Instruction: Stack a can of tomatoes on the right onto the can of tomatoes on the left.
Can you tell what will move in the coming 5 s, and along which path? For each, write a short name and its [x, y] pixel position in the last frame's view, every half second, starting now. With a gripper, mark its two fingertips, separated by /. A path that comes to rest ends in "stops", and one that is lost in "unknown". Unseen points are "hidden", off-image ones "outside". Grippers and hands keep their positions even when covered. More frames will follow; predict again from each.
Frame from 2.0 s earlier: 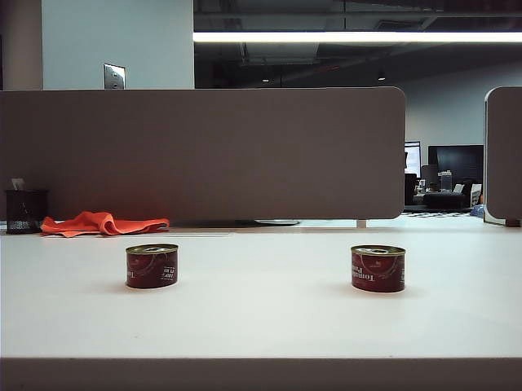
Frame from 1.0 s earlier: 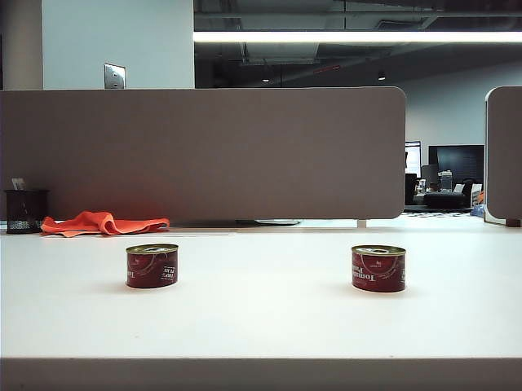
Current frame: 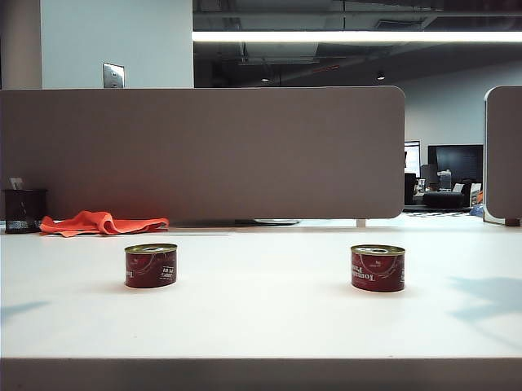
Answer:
red tomato paste can: [378, 268] [378, 268] [378, 268] [378, 268] [379, 268] [379, 268] [379, 267] [316, 177] [213, 151] [159, 225] [153, 232]
robot's right gripper: outside [389, 23]/[439, 25] [365, 122]/[426, 124] [357, 214]/[419, 210] [354, 258]/[419, 254] [359, 260]/[410, 258] [360, 259]/[407, 257] [302, 160]/[342, 165] [191, 140]/[234, 148] [136, 219]/[185, 217] [130, 219]/[186, 217]

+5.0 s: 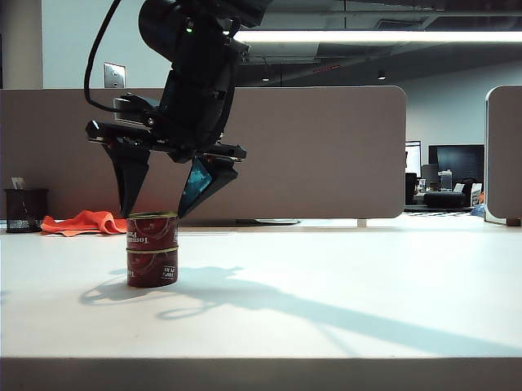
robot's right gripper: [130, 219]/[186, 217] [233, 52]/[242, 54] outside outside outside outside outside outside outside outside outside

